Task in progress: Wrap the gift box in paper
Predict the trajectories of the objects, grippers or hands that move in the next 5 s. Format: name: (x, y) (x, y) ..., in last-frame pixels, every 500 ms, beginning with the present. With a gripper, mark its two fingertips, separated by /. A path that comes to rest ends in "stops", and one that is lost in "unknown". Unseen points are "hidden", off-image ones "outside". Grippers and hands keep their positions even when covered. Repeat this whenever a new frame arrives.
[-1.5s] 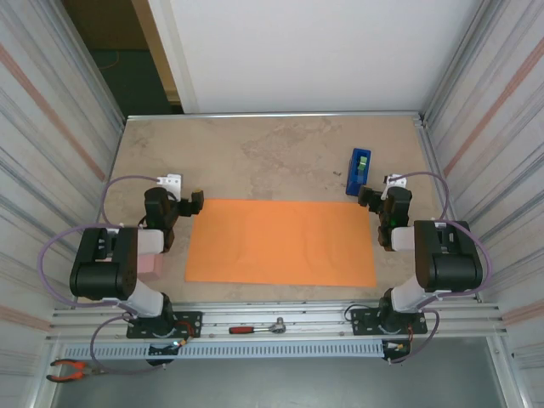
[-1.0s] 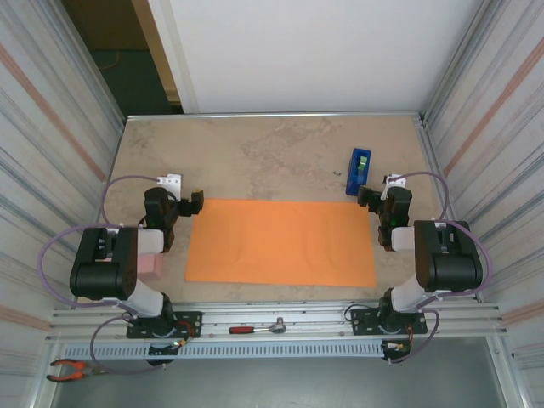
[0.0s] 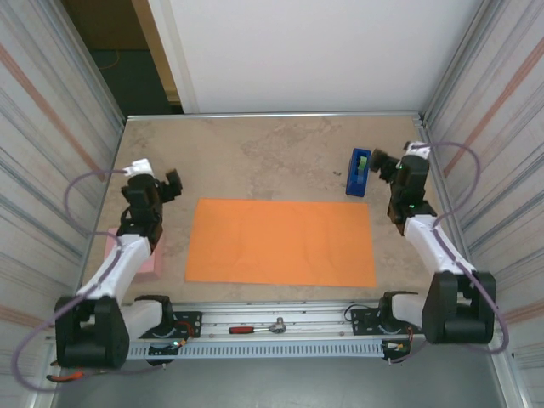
pink gift box: (135, 253) (137, 244) (140, 236) (165, 173) (238, 163) (264, 168) (264, 168) (264, 168) stops
robot's left gripper: (138, 182)/(169, 173) (128, 242)/(154, 220) (135, 235)/(159, 215) (164, 162)/(188, 150) (236, 146)/(262, 144) (235, 143)/(263, 141) (225, 188)/(242, 176) (239, 176)/(253, 165) (244, 166)/(259, 157) (241, 168)/(256, 162) (248, 169)/(261, 165)
robot's right gripper: (382, 152)/(411, 163) (363, 165)/(386, 181) (350, 180)/(374, 192) (348, 186)/(372, 197) (354, 192)/(377, 206) (333, 181)/(355, 196) (296, 144)/(313, 154) (272, 154)/(287, 162) (275, 167)/(290, 176) (277, 165)/(292, 174) (282, 169)/(289, 174)

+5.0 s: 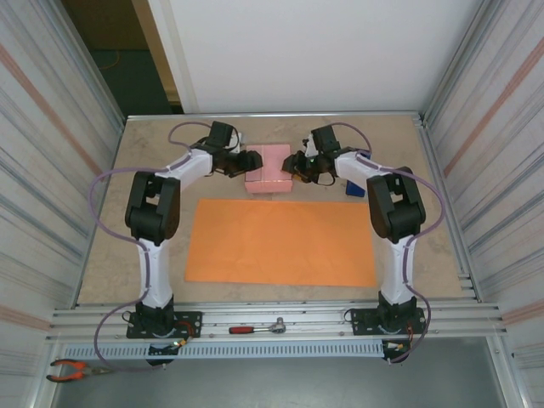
pink gift box: (269, 168) (276, 194) (284, 221) (290, 237) (292, 237) (287, 234) (274, 226) (262, 218) stops
orange wrapping paper: (281, 242) (281, 242) (281, 242) (281, 242) (281, 242) (277, 239) (265, 232) (252, 225) stops
robot's left gripper: (248, 169)/(261, 165) (255, 186)/(271, 184) (266, 223)/(284, 223) (264, 239)/(285, 239) (235, 227)/(255, 221) (226, 229)/(246, 220) (211, 222)/(229, 210) (201, 217)/(221, 205) (211, 214)/(230, 205) (225, 228)/(241, 222) (238, 220)/(250, 215)
robot's right gripper: (282, 169)/(289, 174) (291, 190)/(299, 194) (302, 229)/(312, 232) (298, 236)/(319, 243) (331, 220)/(341, 226) (328, 234)/(329, 234) (312, 224)/(312, 224) (305, 206)/(313, 208) (296, 205)/(311, 207) (279, 220)/(294, 221) (275, 217)/(287, 219)

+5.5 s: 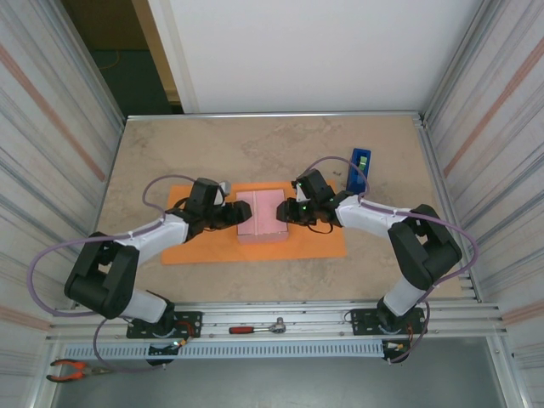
robot's left gripper: (238, 217)/(251, 212) (237, 213)/(251, 209) (237, 213)/(252, 209) (237, 213)/(252, 209) (237, 213)/(252, 209) (237, 213)/(253, 209) (226, 205)/(245, 199) (222, 212)/(242, 207) (224, 214)/(244, 209) stops
robot's right gripper: (278, 215)/(285, 216) (277, 214)/(285, 215) (277, 213)/(285, 214) (277, 212)/(285, 213) (277, 209)/(285, 211) (275, 208)/(286, 210) (310, 205)/(324, 211) (333, 234)/(350, 242) (331, 237)/(346, 243) (320, 234)/(335, 239) (311, 222)/(323, 227)

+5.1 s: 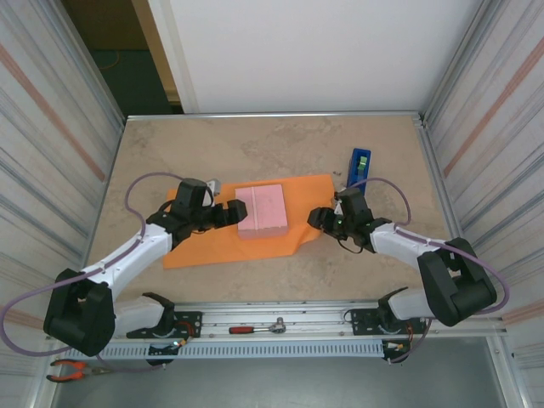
orange wrapping paper: (249, 220) (249, 220) (248, 219) (241, 219) (234, 219) stops
robot's left gripper: (223, 216)/(245, 211) (224, 216)/(245, 210) (225, 215)/(246, 210) (231, 207)/(252, 202) (245, 202)/(267, 198) (262, 198)/(269, 198) (254, 199)/(255, 199) (247, 207)/(247, 207) (224, 205)/(243, 201) (229, 210)/(252, 208) (234, 213)/(255, 212)
robot's right gripper: (310, 218)/(322, 224) (312, 214)/(323, 219) (323, 224)/(323, 224) (280, 224)/(280, 224) (272, 230)/(272, 230) (271, 230)/(271, 230) (285, 211)/(296, 211) (267, 208)/(268, 208) (265, 215)/(265, 215) stops

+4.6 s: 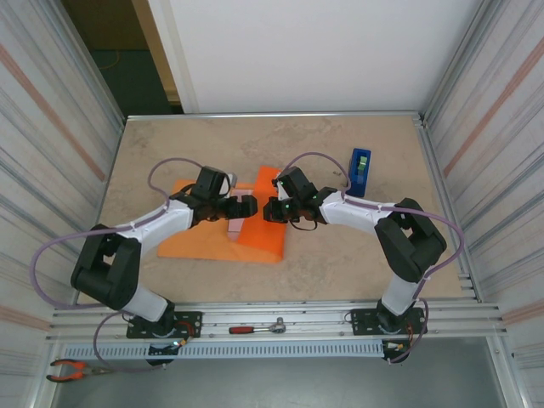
orange wrapping paper: (228, 218) (231, 219) (233, 219) (236, 220) (243, 223) (252, 225) (257, 225) (247, 223) (235, 221) stops
robot's left gripper: (231, 210)/(254, 207) (235, 213)/(253, 213) (235, 217)/(246, 217) (239, 219)/(247, 218) (236, 215)/(251, 213) (236, 216)/(253, 215) (237, 216)/(254, 214) (238, 211)/(255, 209) (242, 197)/(262, 194) (254, 199)/(270, 197) (256, 199)/(256, 199)
robot's right gripper: (264, 215)/(264, 215) (265, 214)/(265, 214) (283, 205)/(283, 205) (274, 211)/(274, 211) (278, 210)/(288, 212) (321, 217)/(339, 225) (332, 229)/(336, 231) (299, 215)/(299, 215) (271, 223)/(271, 223) (267, 224)/(267, 224) (273, 208)/(285, 209)

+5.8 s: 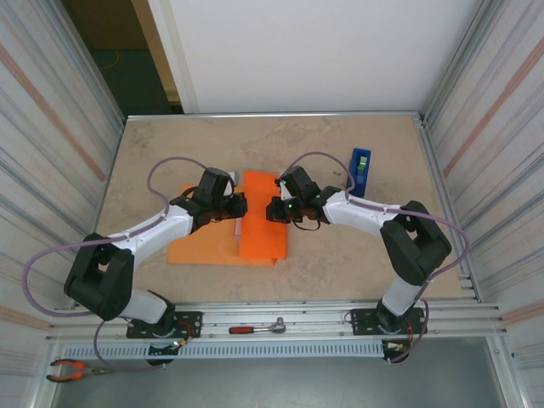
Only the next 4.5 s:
robot's left gripper: (245, 205)/(245, 205) (224, 203)/(244, 200) (228, 208)/(248, 204) (239, 210)/(246, 209) (239, 210)/(246, 209) (241, 211)/(247, 210) (240, 211)/(247, 210) (190, 209)/(209, 199) (172, 240)/(191, 225) (195, 237)/(214, 226)
robot's right gripper: (267, 215)/(267, 215) (267, 216)/(267, 216) (266, 215)/(266, 215) (269, 212)/(269, 212) (280, 197)/(280, 197) (267, 201)/(267, 201) stops

